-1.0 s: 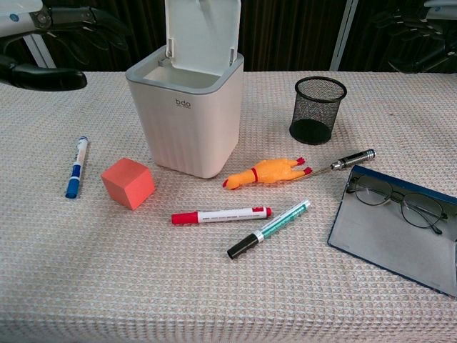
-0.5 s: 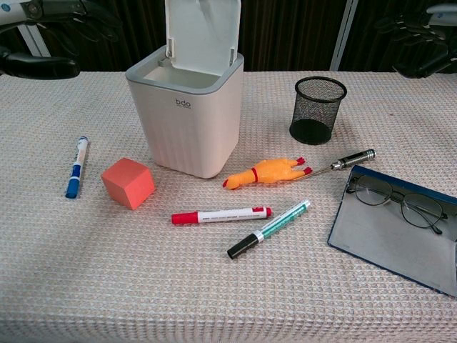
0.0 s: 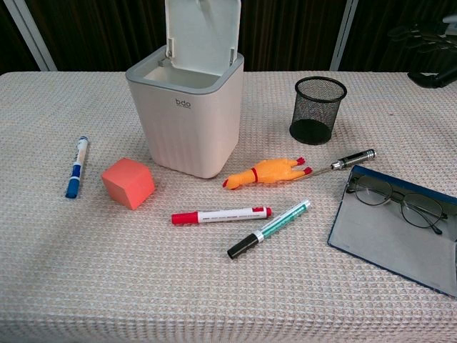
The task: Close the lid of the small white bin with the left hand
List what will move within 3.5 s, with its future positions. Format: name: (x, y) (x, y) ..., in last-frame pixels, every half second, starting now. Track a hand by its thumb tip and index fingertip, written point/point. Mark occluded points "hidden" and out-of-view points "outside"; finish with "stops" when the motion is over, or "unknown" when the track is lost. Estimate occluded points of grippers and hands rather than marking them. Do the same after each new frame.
white bin lid: (203, 31) (203, 31) (203, 31) (187, 38) (184, 60) (187, 68) stops
left robot hand: outside outside outside outside (174, 17)/(199, 9) (177, 51)/(203, 29) (176, 59)/(204, 34) outside
right robot hand: (408, 74)/(388, 34) (417, 89)/(396, 49) (423, 87)/(402, 47) (443, 74)/(420, 27) outside outside outside outside

